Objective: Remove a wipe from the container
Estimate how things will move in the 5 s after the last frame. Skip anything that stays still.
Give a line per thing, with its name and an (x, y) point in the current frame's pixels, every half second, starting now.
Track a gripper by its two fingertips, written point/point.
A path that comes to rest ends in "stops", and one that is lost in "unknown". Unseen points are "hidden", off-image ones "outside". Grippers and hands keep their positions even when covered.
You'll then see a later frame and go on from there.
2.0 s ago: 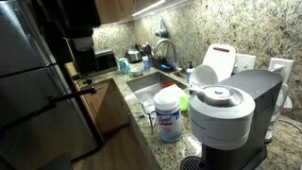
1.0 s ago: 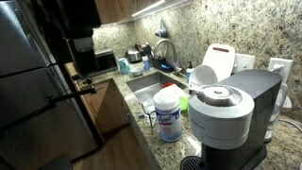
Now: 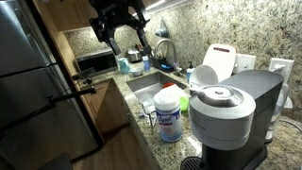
gripper: (144, 46)/(119, 54) (161, 69)/(137, 74) (167, 72)/(144, 78) (167, 74)/(145, 81) (172, 86)/(150, 91) (187, 88)/(165, 93) (187, 91)/(171, 95) (181, 92)/(177, 93) (186, 87)/(170, 92) (180, 86)/(160, 91) (181, 90)/(161, 94)

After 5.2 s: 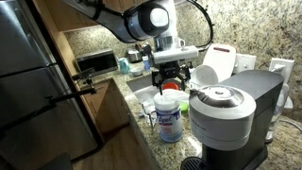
white wipe: (175, 96) (175, 96) (175, 96) (175, 96) (176, 93) (176, 81) (173, 65) (169, 52) (174, 45) (179, 18) (182, 1)
gripper: (182, 91)/(162, 95) (185, 90)/(164, 94) (184, 91)/(163, 94) (180, 96)/(167, 97) (176, 93)/(176, 93) (179, 80)/(178, 80) (173, 52)/(173, 52) (168, 48)/(168, 48) (174, 38)/(174, 38) outside outside

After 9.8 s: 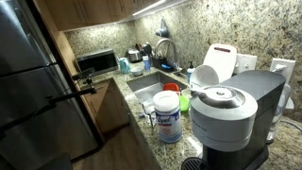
white wipe: hidden hidden hidden (183, 2) (169, 8) (158, 17) (159, 30) (159, 46) (156, 67) (156, 69) (155, 71)
gripper: outside outside outside outside outside (151, 6)/(151, 7) (160, 30)/(160, 30) (161, 32)/(160, 32) (157, 60)/(157, 60) (158, 66)/(157, 67) (159, 64)/(158, 64)

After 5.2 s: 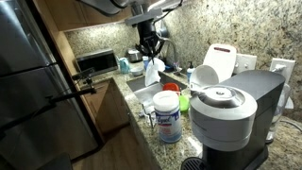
white wipe: (154, 71) (148, 63) (144, 57) (143, 56) (144, 59) (142, 63) (135, 65) (138, 58) (143, 52) (143, 60) (142, 61)
gripper: (156, 65)/(155, 65) (150, 57)/(149, 57) (145, 49)/(144, 49) (144, 50)/(144, 50) (151, 49)/(144, 54) (156, 51)/(143, 58) (146, 55)/(132, 60) (148, 47)/(137, 53) (154, 38)/(142, 45) (153, 50)/(142, 56) (152, 48)/(141, 55)

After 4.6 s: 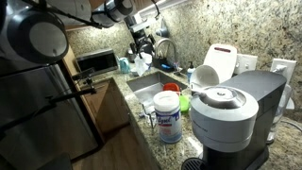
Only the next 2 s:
gripper: (153, 52)/(142, 58) (152, 48)/(141, 55) (157, 58)/(145, 64) (171, 68)/(158, 73) (176, 74)/(160, 78)

